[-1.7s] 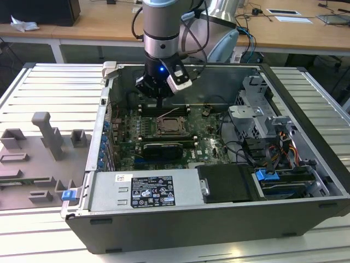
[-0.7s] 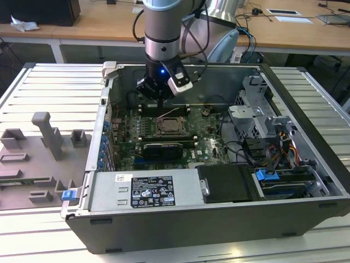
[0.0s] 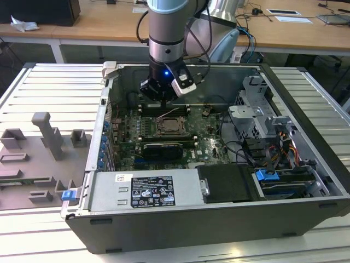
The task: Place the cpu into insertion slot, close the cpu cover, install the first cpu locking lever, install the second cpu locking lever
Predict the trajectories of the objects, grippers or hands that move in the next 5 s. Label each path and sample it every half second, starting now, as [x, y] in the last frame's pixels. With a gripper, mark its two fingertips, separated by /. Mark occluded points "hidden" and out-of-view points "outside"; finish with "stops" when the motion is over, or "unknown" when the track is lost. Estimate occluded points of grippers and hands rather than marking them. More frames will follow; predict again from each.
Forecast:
gripper: [163, 110]/[163, 110] [166, 111]/[166, 111] [169, 111]/[169, 111] [172, 112]/[171, 112] [173, 113]/[173, 113] [175, 114]/[175, 114] [175, 116]/[175, 116] [175, 117]/[175, 117] [176, 116]/[175, 116] [175, 113]/[175, 113] [173, 112]/[173, 112]

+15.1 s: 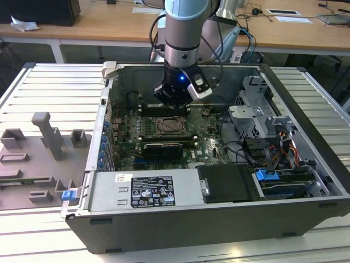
gripper: [176, 115]/[175, 115] [176, 115]/[175, 115] [176, 116]/[176, 116] [176, 116]/[176, 116] [176, 114]/[176, 114] [177, 116]/[176, 116] [177, 117]/[176, 117] [176, 118]/[176, 118] [177, 121]/[177, 121] [177, 123]/[177, 123] [177, 126]/[177, 126]

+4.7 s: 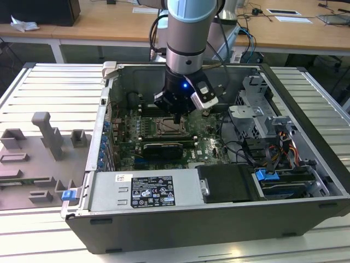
second metal CPU locking lever: [170, 128] [170, 128] [170, 128] [170, 128] [170, 128] [170, 130] [170, 132] stops
gripper: [177, 124]/[177, 124] [177, 127]/[177, 127] [178, 129]/[177, 129] [178, 128]/[177, 128] [176, 129]/[176, 129] [167, 130]/[167, 130] [165, 132]/[165, 133] [164, 133]/[164, 133] [161, 132]/[161, 132] [159, 133]/[159, 133] [159, 135]/[159, 135]

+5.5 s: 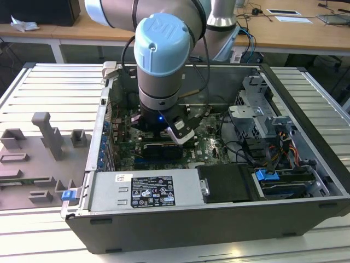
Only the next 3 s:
gripper: [157, 136]/[157, 136] [156, 136]/[156, 136] [156, 136]/[156, 136] [156, 136]/[156, 136] [156, 134]/[156, 134] [156, 131]/[155, 131] [155, 129]/[155, 129]

